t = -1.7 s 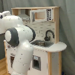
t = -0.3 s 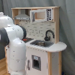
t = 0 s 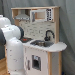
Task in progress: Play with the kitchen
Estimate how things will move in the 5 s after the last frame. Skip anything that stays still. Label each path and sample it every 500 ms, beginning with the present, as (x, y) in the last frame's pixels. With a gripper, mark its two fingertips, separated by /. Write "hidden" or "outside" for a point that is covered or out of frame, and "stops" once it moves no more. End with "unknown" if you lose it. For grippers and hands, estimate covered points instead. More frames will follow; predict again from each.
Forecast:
gripper: (7, 19)/(9, 26) (4, 23)/(6, 30) outside/(3, 35) outside/(1, 39) outside outside outside/(1, 44) (1, 44)/(5, 46) (3, 44)/(7, 46) (6, 45)/(10, 46) (8, 47)/(12, 48)

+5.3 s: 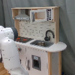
gripper: (10, 47)/(15, 48) (13, 49)/(17, 49) (12, 50)/(17, 50) (13, 48)/(18, 49) (13, 48)/(19, 49) (14, 49)/(19, 50) (17, 49)/(22, 51) (17, 49)/(22, 50) (20, 49)/(20, 49) stops

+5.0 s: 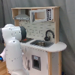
gripper: (20, 49)/(20, 49) (20, 49)/(20, 49) (20, 49)/(20, 49) (20, 49)/(20, 49) (20, 49)/(20, 49) (20, 49)/(20, 49) (19, 46)/(21, 52) (16, 46)/(18, 52) (11, 45)/(14, 51) (9, 45)/(12, 50) (7, 45)/(12, 50)

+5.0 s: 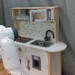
gripper: (7, 45)/(12, 50) (6, 45)/(11, 50) (5, 45)/(11, 49) (5, 45)/(10, 47) (4, 44)/(10, 46) (5, 44)/(11, 45) (6, 45)/(11, 45) (6, 45)/(11, 46) (5, 46)/(10, 46) (6, 46)/(10, 47) (6, 46)/(11, 47)

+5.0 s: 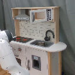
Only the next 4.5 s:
gripper: (6, 46)/(11, 47) (8, 46)/(10, 47) (9, 46)/(9, 46) (9, 46)/(9, 46) (9, 46)/(9, 46) (9, 46)/(9, 46) (9, 46)/(9, 46) (9, 46)/(9, 46) (8, 46)/(8, 47) (7, 43)/(9, 49)

